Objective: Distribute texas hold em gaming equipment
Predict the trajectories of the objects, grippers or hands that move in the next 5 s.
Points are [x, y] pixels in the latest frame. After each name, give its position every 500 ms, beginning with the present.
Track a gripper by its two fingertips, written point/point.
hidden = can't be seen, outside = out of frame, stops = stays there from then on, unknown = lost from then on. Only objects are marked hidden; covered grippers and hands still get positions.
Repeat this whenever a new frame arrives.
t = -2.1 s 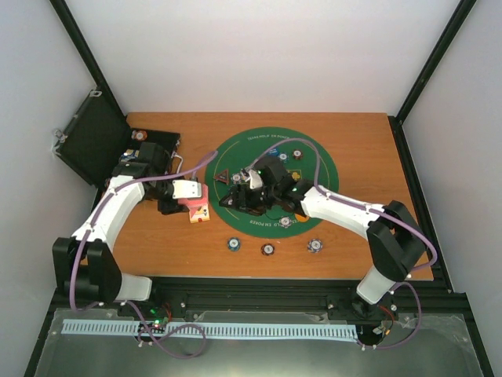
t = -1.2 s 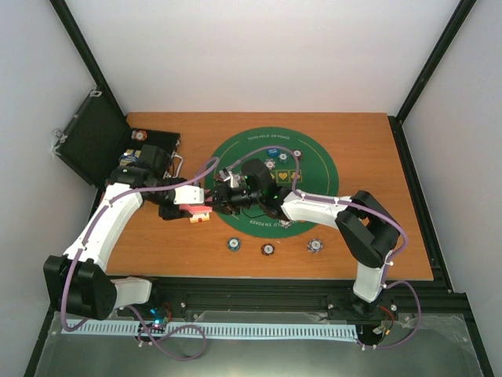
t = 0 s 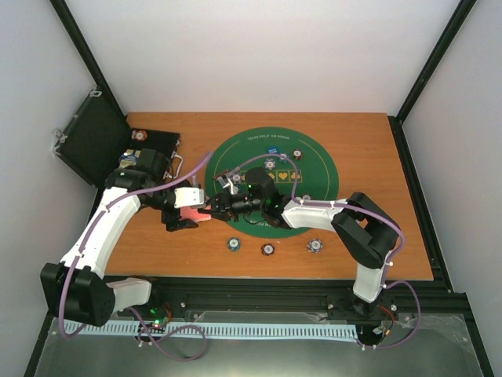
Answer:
robot's left gripper: [197, 198]/[197, 226] [196, 199]/[197, 223] [196, 201]/[197, 231] [196, 206]/[197, 231] [196, 208]/[196, 228] [196, 204]/[197, 231] [196, 209]/[196, 230] [194, 208]/[195, 229] [194, 207]/[195, 228] [192, 208]/[193, 229] [189, 210]/[189, 231]
robot's right gripper: [198, 211]/[200, 212] [201, 215]/[203, 216] [199, 216]/[201, 217] [198, 216]/[199, 218] [198, 218]/[200, 219] [195, 218]/[197, 219] [195, 217]/[196, 219] [194, 217]/[196, 218] [192, 216]/[198, 220] [186, 219]/[193, 224] [185, 220]/[190, 224]

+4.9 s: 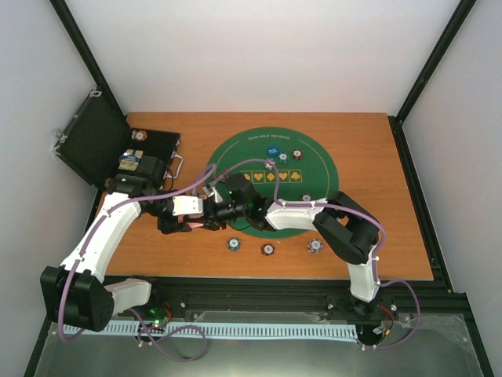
red-backed playing card: [191, 218] [191, 221] [193, 222] [196, 220] [214, 191] [219, 176] stops
robot's right gripper: [185, 220]/[190, 224] [188, 223]/[193, 226] [195, 223]/[199, 226] [200, 222]/[201, 222] [222, 202]/[222, 202] [219, 177]/[220, 177] [221, 171]/[232, 176] [228, 183]/[241, 189] [201, 214]/[213, 220] [186, 216]/[196, 222] [178, 218]/[185, 224]

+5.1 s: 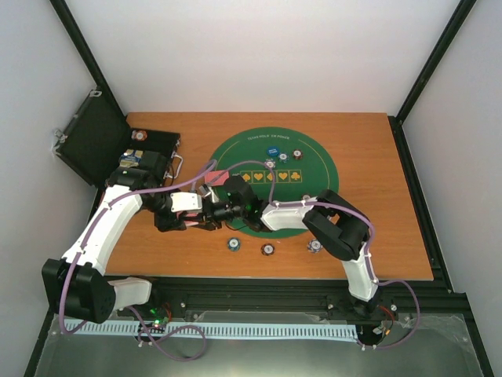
red-backed playing card: [185, 216] [189, 215] [194, 214] [203, 206] [229, 182] [262, 153] [265, 151] stops
robot's right gripper: [181, 218]/[187, 223] [188, 216]/[193, 221] [196, 213]/[198, 215] [207, 211]/[207, 211] [244, 177]/[244, 177] [270, 150]/[270, 151] [270, 140]/[279, 147] [244, 175]/[256, 183] [201, 207]/[210, 215] [186, 210]/[193, 218] [178, 215]/[184, 223]

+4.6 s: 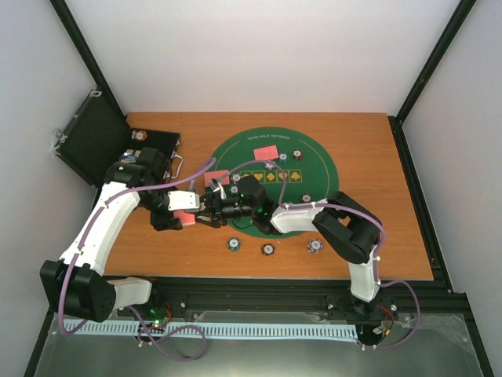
robot's left gripper: [180, 208]/[181, 228] [180, 208]/[181, 228] [181, 205]/[182, 230] [183, 209]/[184, 237] [185, 211]/[186, 233] [186, 211]/[186, 231] [186, 212]/[187, 234] [186, 212]/[187, 233] [186, 211]/[187, 232] [187, 211]/[188, 234] [187, 214]/[187, 240]
robot's right gripper: [185, 211]/[191, 219] [177, 216]/[182, 223] [179, 218]/[180, 220] [184, 223]/[185, 224] stops

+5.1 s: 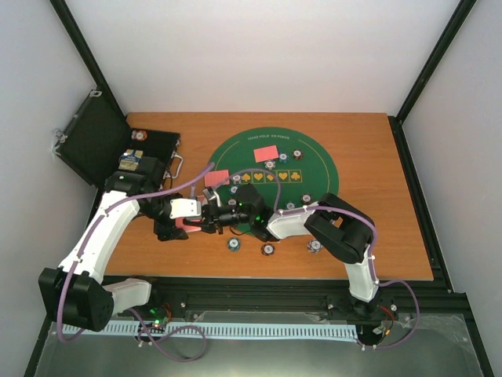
red-backed playing card: [187, 221] [186, 221] [185, 222] [185, 223] [184, 224] [187, 224] [194, 223] [196, 223] [197, 222] [201, 220] [205, 217]
robot's right gripper: [184, 223]/[184, 224] [183, 222]/[184, 223] [183, 221]/[185, 224] [183, 218]/[190, 224] [175, 220]/[182, 227] [180, 222]/[186, 227] [192, 220]/[198, 225] [193, 219]/[201, 226] [198, 221]/[205, 226] [202, 218]/[206, 220] [204, 219]/[205, 219]

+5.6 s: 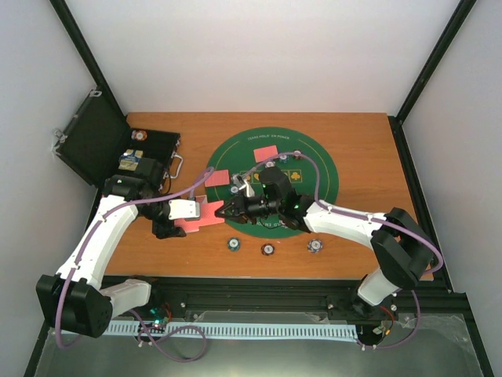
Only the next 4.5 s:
red-backed playing card: [210, 214] hidden hidden hidden hidden [291, 198] [281, 210] [282, 214] [282, 215] hidden
robot's right gripper: [216, 213]/[216, 214] [228, 209]/[228, 209] [271, 187]/[271, 187] [298, 192]/[298, 192] [288, 193]/[288, 193] [289, 209]/[290, 209] [283, 209]/[289, 211] [296, 203]/[305, 205] [230, 204]/[245, 207] [197, 216]/[209, 222]

